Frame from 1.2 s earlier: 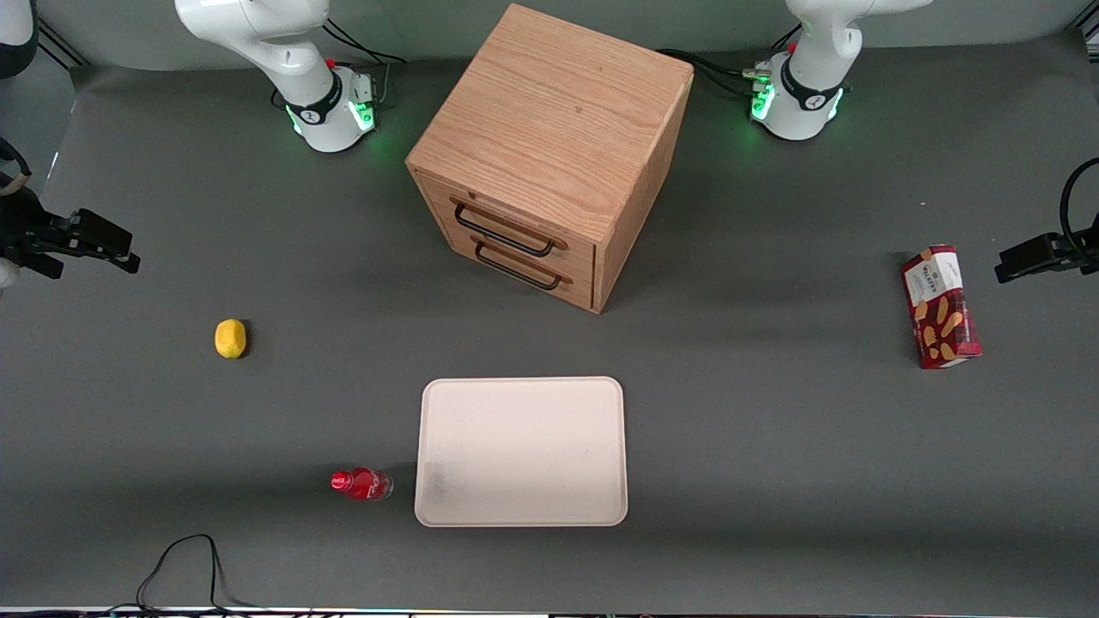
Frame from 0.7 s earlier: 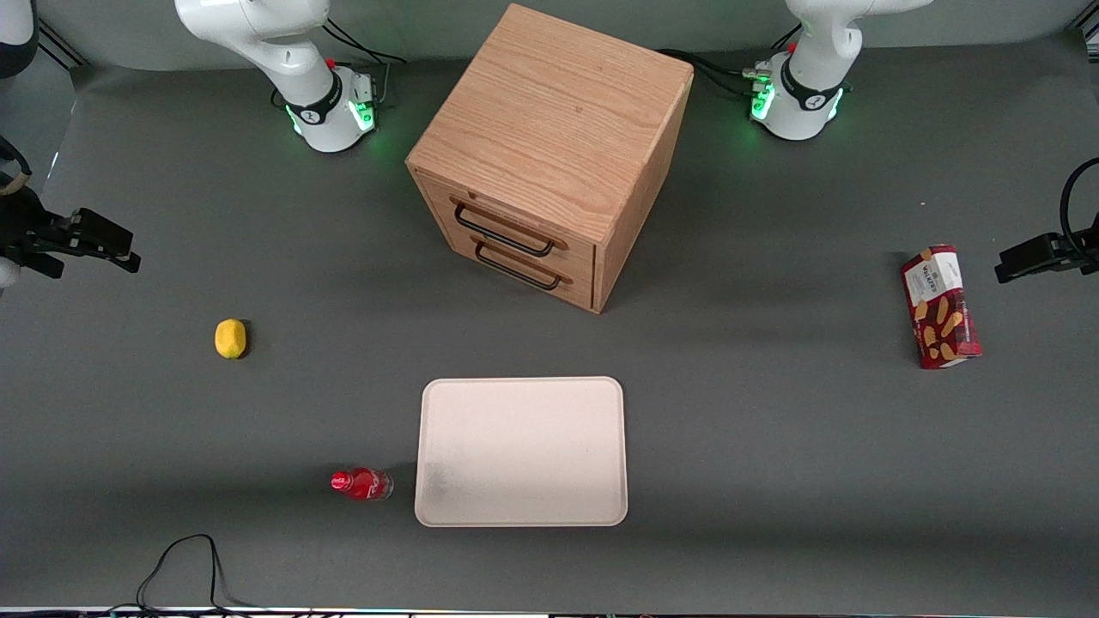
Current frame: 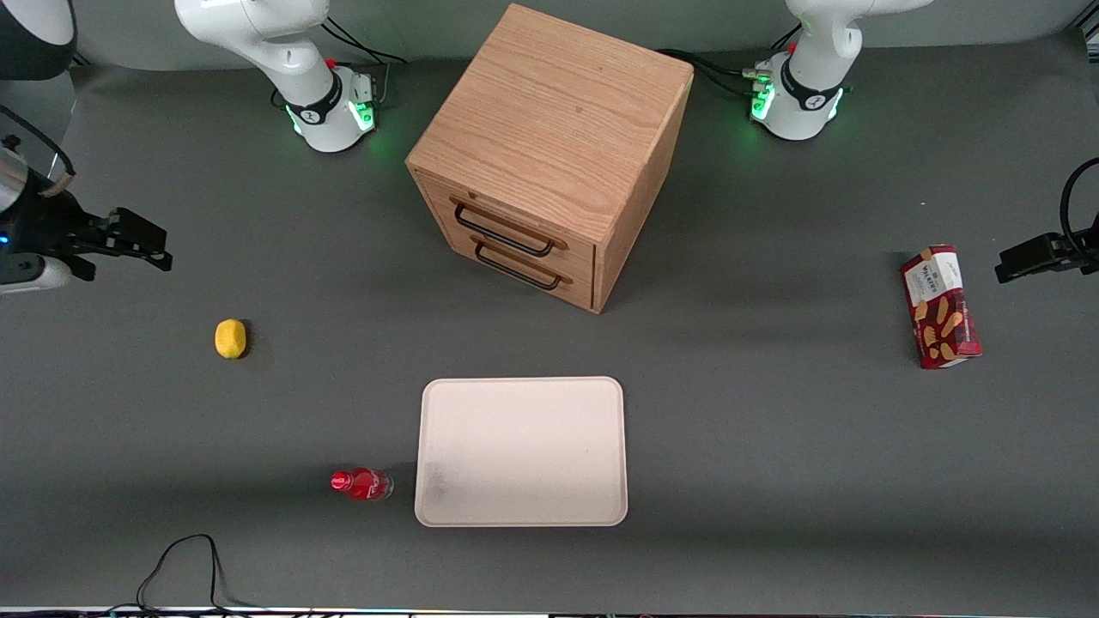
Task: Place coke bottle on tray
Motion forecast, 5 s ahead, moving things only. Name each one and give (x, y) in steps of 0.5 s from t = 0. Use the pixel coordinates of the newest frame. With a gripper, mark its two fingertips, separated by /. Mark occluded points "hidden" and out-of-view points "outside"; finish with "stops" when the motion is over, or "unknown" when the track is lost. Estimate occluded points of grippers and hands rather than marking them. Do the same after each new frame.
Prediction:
red coke bottle: (362, 484) (362, 484) (362, 484) (362, 484) (362, 484) (362, 484) (362, 484) (362, 484) (362, 484) (362, 477) (339, 460)
gripper: (99, 275)/(169, 266) (174, 321)/(246, 309) (226, 384)/(296, 370) (233, 422)/(301, 409) (267, 469)/(328, 460) (294, 494)/(352, 485) (311, 496)/(365, 488) (317, 494)/(370, 485) (323, 492)/(369, 485) (341, 489)/(359, 486) (315, 473)/(334, 469)

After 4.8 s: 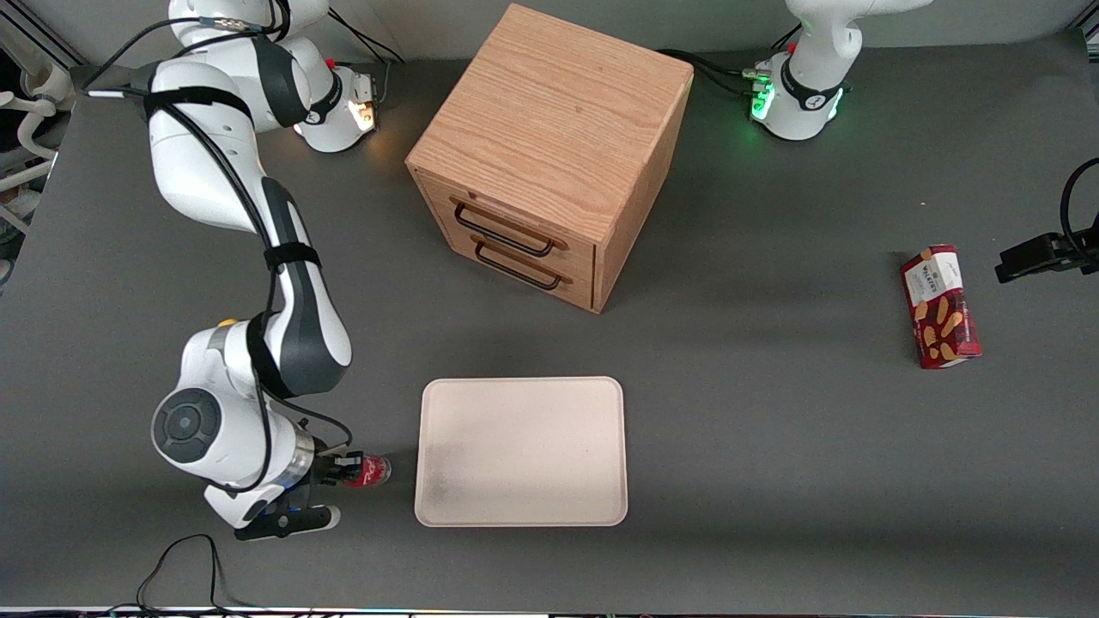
red coke bottle: (361, 469) (313, 448) (307, 436) (370, 431) (398, 442) (422, 465) (434, 475) stops
gripper: (336, 478)/(354, 476) (275, 453)/(296, 449) (270, 440)/(292, 436) (338, 432)/(360, 427) (363, 439)/(385, 434) (399, 467)/(418, 463) (413, 476)/(431, 472) (406, 480)/(439, 474) (377, 466)/(434, 459) (281, 393)/(348, 390) (132, 302)/(201, 299)

